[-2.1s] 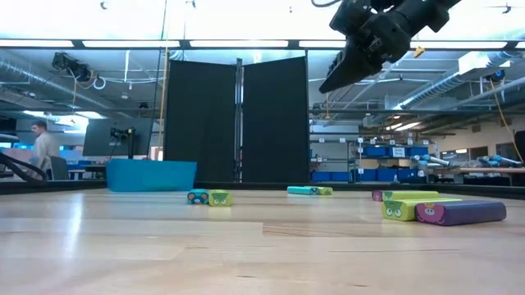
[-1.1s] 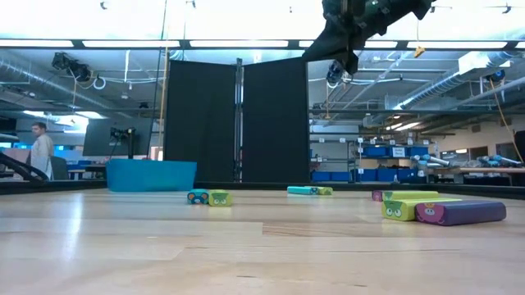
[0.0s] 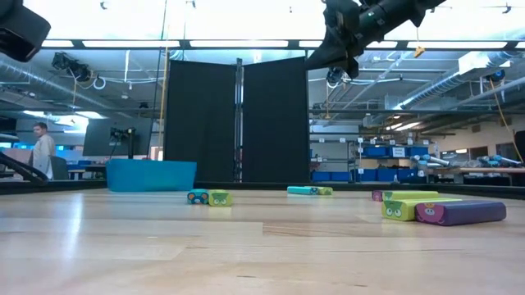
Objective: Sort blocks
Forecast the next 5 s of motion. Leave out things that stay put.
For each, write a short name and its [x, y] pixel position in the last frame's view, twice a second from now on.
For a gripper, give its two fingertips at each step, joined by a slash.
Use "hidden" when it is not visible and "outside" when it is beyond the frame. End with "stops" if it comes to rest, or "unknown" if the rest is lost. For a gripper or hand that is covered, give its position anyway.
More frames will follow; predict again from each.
robot's left gripper: outside outside [100, 28]/[100, 27] [195, 19]/[195, 19] [219, 42]/[219, 41] [227, 28]/[227, 27] [223, 42]/[223, 42] [219, 50]/[219, 49] [218, 52]/[219, 51] stops
robot's right gripper: [306, 65]/[306, 66] [306, 65]/[306, 67] [305, 65]/[305, 65] [303, 59]/[303, 60] [287, 61]/[287, 62] [282, 99]/[285, 101] [316, 159]/[326, 160] [313, 168]/[325, 170] [307, 179]/[319, 182] [314, 186]/[326, 188] [312, 176]/[325, 179]

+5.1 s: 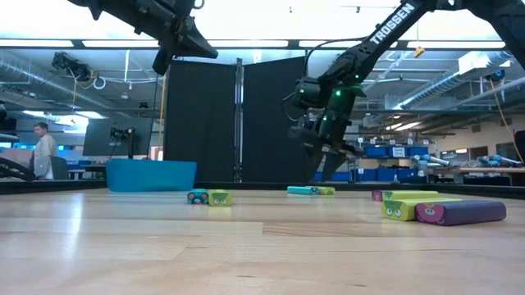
lime green block: [322, 191] [325, 191] [336, 190] [309, 117] [272, 17] hidden [265, 1] hidden hidden hidden hidden
robot's left gripper: [217, 56]/[217, 55] [216, 59]/[216, 59] [216, 59]/[216, 58] [219, 53]/[219, 53] [230, 24]/[230, 21] [249, 5]/outside [260, 1]/outside [261, 2]/outside outside outside [257, 0]/outside
robot's right gripper: [311, 177]/[323, 179] [312, 182]/[325, 185] [321, 190]/[332, 192] [309, 161]/[316, 164] [267, 10]/[269, 20] outside outside outside outside outside outside/[268, 1]

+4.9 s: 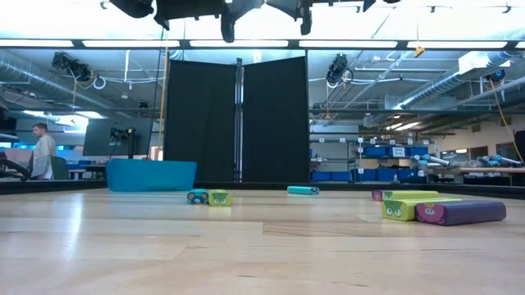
lime green block: hidden hidden [162, 125] [158, 153] hidden hidden hidden hidden hidden hidden hidden
robot's left gripper: outside [216, 47]/[219, 40] [159, 120]/[163, 119] [148, 163]/[151, 163] [148, 174]/[150, 175] [149, 174]/[151, 175] [154, 155]/[157, 156] [176, 81]/[177, 81] [184, 47]/[184, 47] [200, 52]/[200, 51] [205, 37]/[205, 36]
robot's right gripper: outside outside/[268, 0] outside/[267, 2] outside outside outside outside/[265, 0] [278, 53]/[279, 55] [314, 85]/[319, 90] [360, 88]/[368, 99] [375, 78]/[380, 92]

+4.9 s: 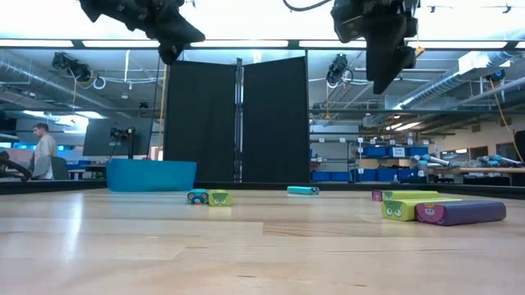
purple block: [395, 196] [395, 196] [395, 196] [394, 195] [392, 195] [385, 186] [397, 133] [500, 61] hidden hidden hidden
robot's left gripper: [204, 39]/[204, 38] [215, 31]/[215, 30] [215, 34]/[215, 33] stops
robot's right gripper: [372, 81]/[379, 94] [333, 122]/[342, 134] [307, 172]/[321, 177] [379, 171]/[378, 175] [409, 196]/[395, 196] [390, 195]/[385, 196] [375, 126]/[373, 130] outside outside outside outside

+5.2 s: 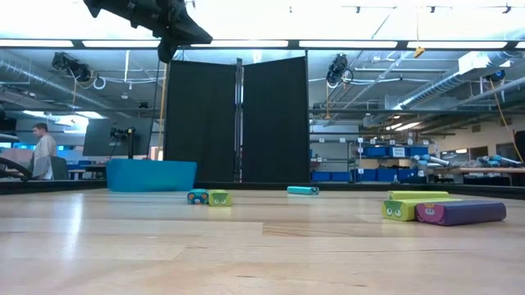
teal block: [303, 190] [303, 190] [303, 190] [303, 190] [303, 190] [297, 175] [281, 138] [264, 96] [258, 81] [255, 77] [253, 74]
robot's left gripper: [212, 41]/[212, 40] [212, 36]/[212, 35] [214, 28]/[214, 28] [212, 22]/[212, 21] [212, 22]/[212, 21] [212, 22]/[212, 20] [217, 40]/[217, 38] [241, 64]/[244, 50] [238, 79]/[245, 57] [244, 80]/[252, 58] [247, 73]/[251, 60]
robot's right gripper: outside [504, 16]/[492, 41] [293, 114]/[304, 125] [281, 104]/[292, 121] [296, 159]/[313, 166] [305, 193]/[321, 195] [296, 156]/[301, 159] [273, 93]/[276, 96] [269, 85]/[272, 88] [266, 82]/[269, 85] [264, 79]/[267, 82]

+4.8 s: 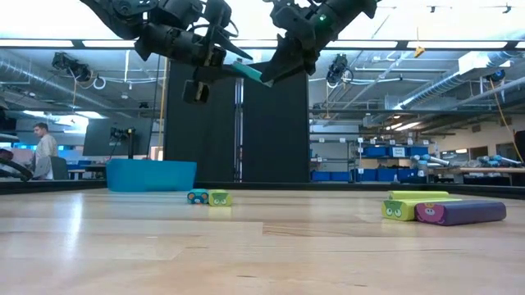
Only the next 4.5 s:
teal block: [253, 74] [253, 75] [252, 42] [251, 23] hidden hidden hidden hidden hidden hidden
robot's left gripper: [246, 75]/[251, 58] [247, 72]/[250, 64] [252, 57]/[253, 49] [231, 9]/[231, 2] outside outside outside outside outside outside
robot's right gripper: [264, 80]/[267, 83] [264, 79]/[266, 82] [261, 69]/[268, 78] [274, 56]/[281, 64] [285, 70]/[290, 75] [285, 72]/[289, 76] stops

